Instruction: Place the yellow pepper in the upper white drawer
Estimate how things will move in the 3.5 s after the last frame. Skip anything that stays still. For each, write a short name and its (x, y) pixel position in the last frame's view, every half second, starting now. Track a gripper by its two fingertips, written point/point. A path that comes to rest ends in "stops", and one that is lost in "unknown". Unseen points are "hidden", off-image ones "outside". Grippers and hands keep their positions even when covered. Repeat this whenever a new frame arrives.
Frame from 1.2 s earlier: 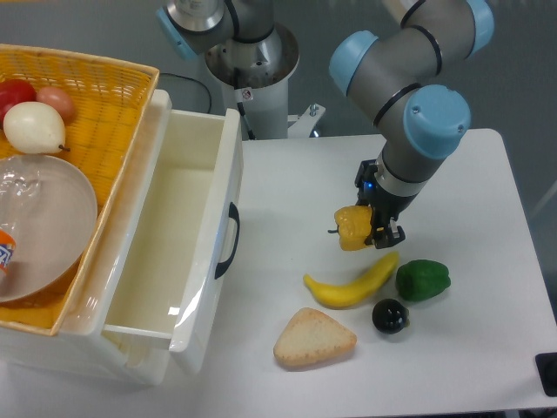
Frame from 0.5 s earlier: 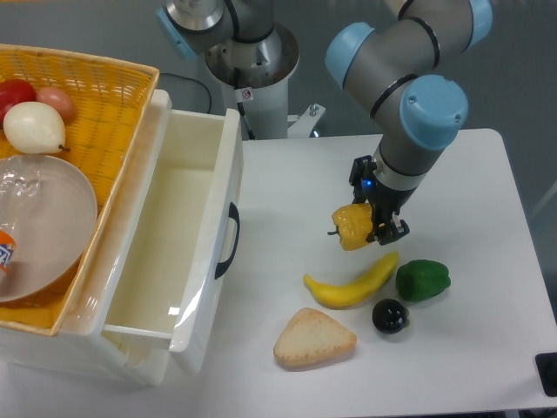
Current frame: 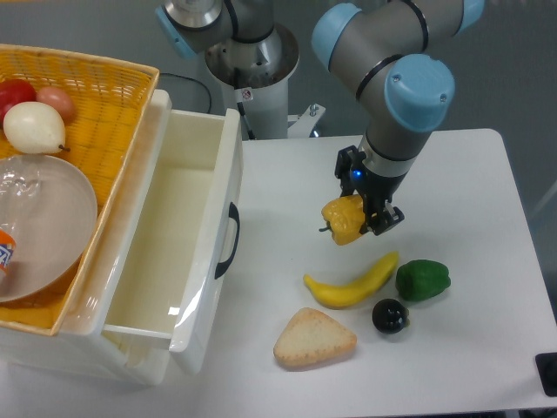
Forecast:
yellow bell pepper: (345, 219) (312, 220) (267, 190) (229, 178) (197, 170) (190, 174) (181, 181) (171, 179)
gripper: (354, 214)/(354, 214) (319, 218)/(319, 218) (275, 183)/(275, 183) (228, 167)/(228, 167) (202, 166)/(202, 166) (202, 173)/(199, 170) (191, 181)/(186, 177) (214, 196)/(172, 156)

